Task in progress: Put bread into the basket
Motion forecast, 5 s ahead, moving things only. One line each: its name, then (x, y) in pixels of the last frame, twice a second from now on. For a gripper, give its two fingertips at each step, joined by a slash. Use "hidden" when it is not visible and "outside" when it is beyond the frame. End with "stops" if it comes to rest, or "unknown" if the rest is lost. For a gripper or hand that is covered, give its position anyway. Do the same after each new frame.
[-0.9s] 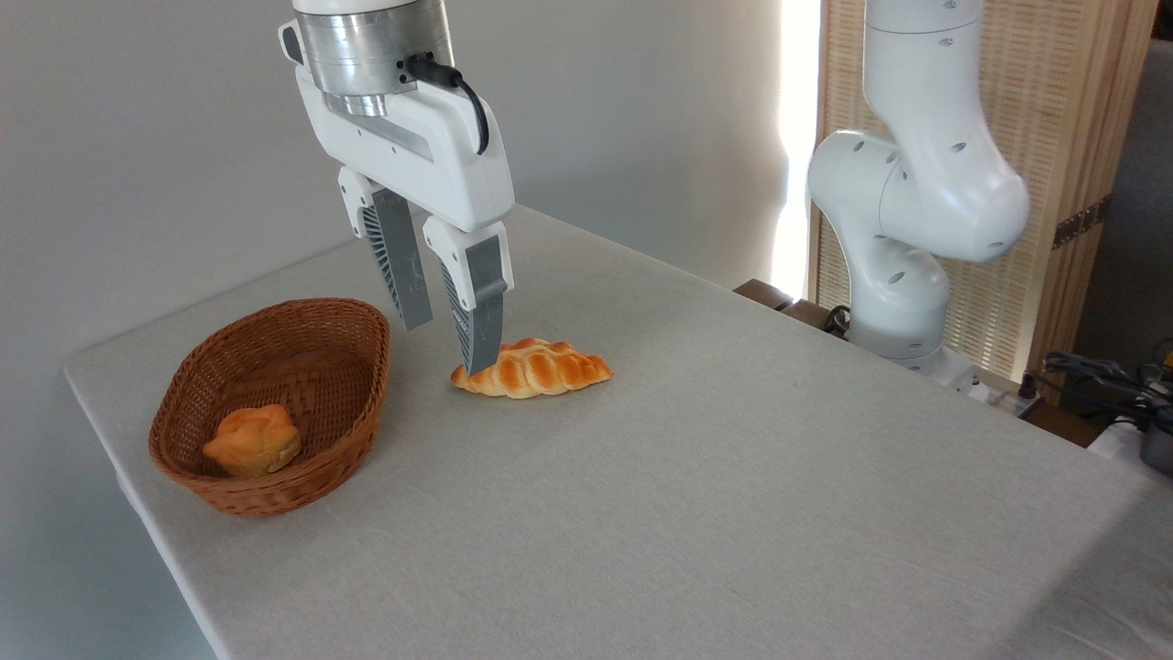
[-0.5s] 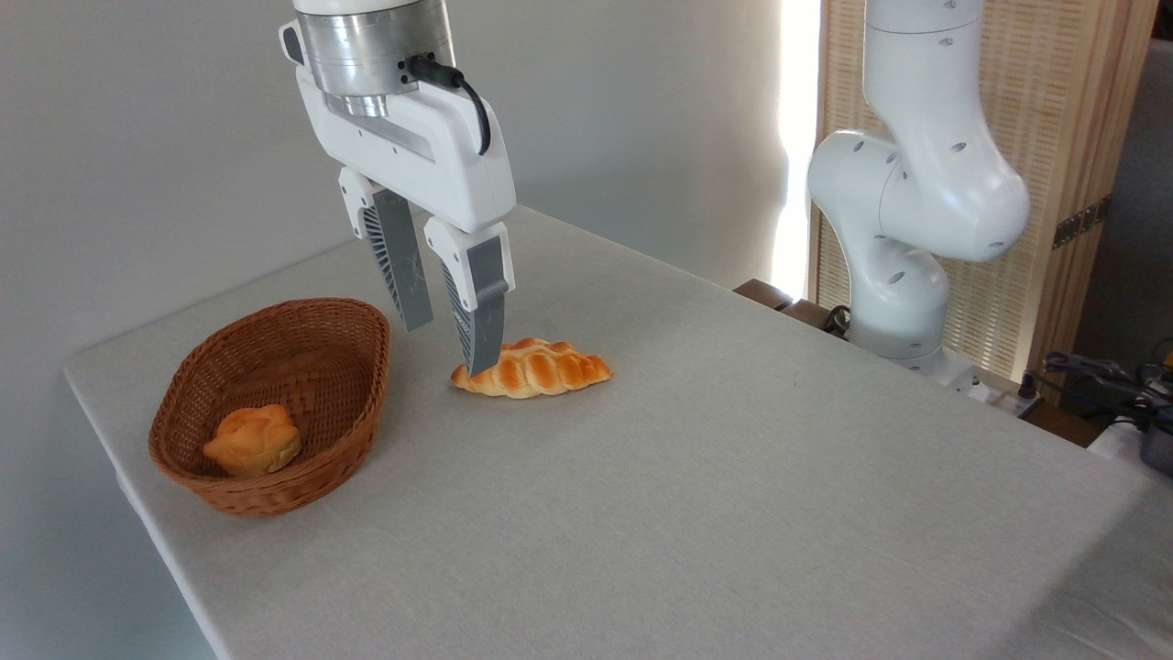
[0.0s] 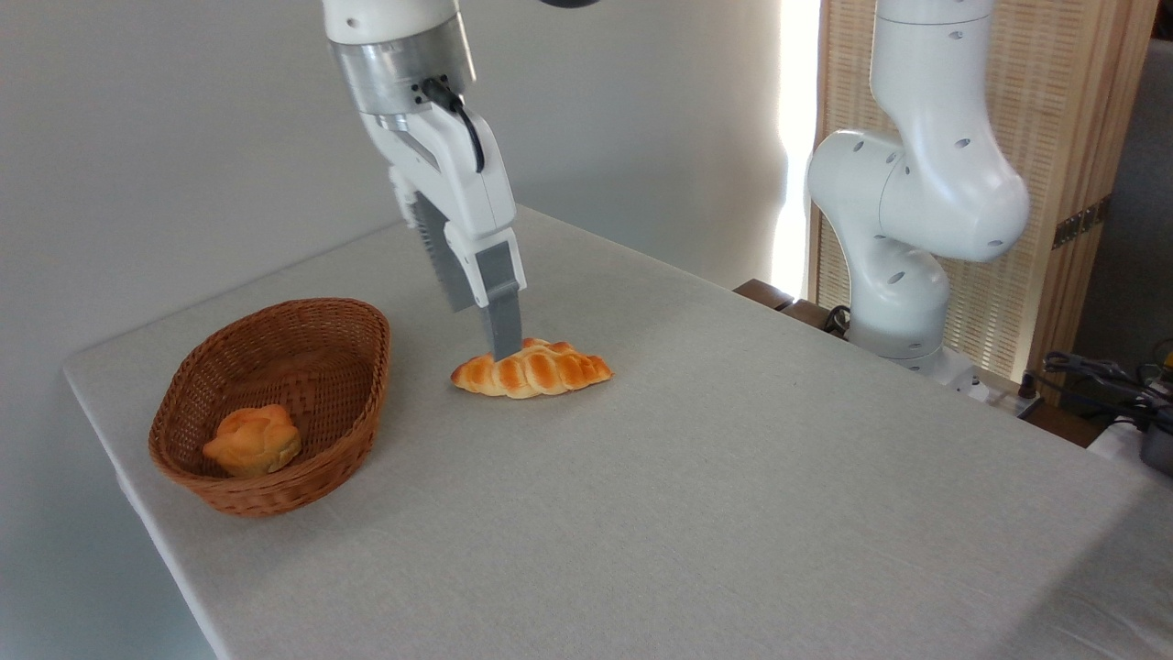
golden croissant: (531, 370) (531, 370) (531, 370) (531, 370) (526, 364) (518, 347) (509, 331) (458, 326) (379, 329) (300, 331) (306, 363)
white gripper with gray fingers: (508, 354)/(464, 306) (537, 337)/(522, 286) (535, 363)/(525, 311) (533, 380)/(527, 331) (530, 374)/(524, 334) (521, 352)/(516, 320) (511, 330)/(507, 306) (460, 324)/(460, 303) (381, 329)/(386, 307) (302, 334)/(312, 311) (279, 345)/(295, 299)

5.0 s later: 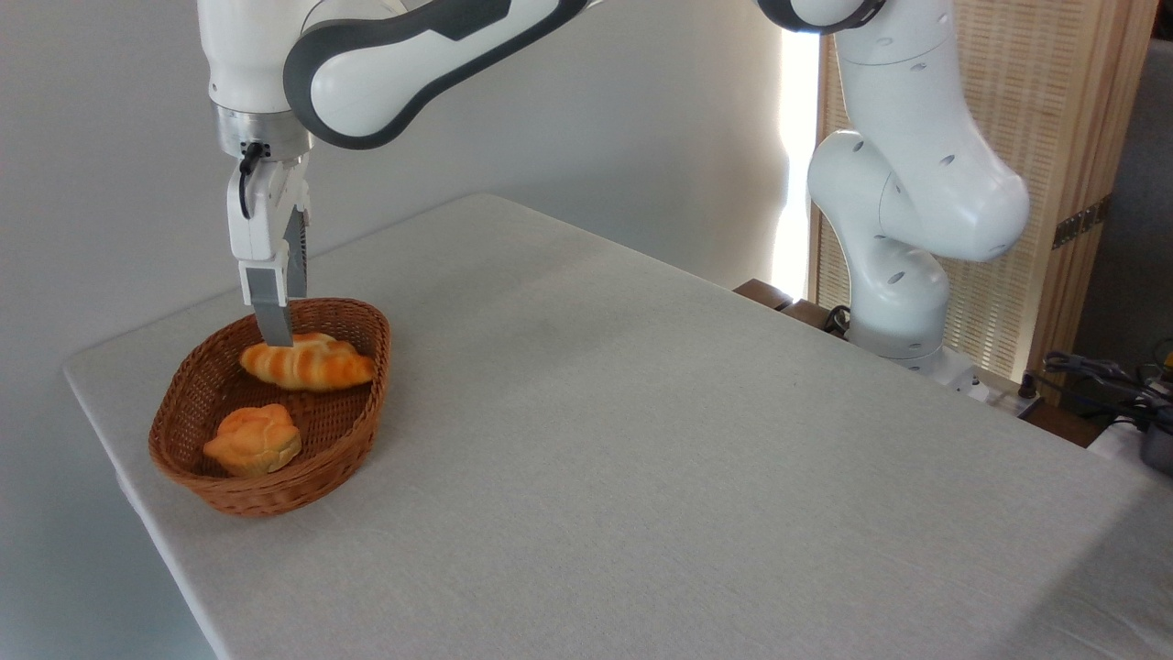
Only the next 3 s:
white gripper with gray fingers: (279, 345)/(295, 299) (286, 334)/(293, 284) (373, 332)/(351, 277) (458, 339)/(407, 287) (479, 335)/(416, 287) (497, 343)/(433, 299) (508, 348)/(445, 306)

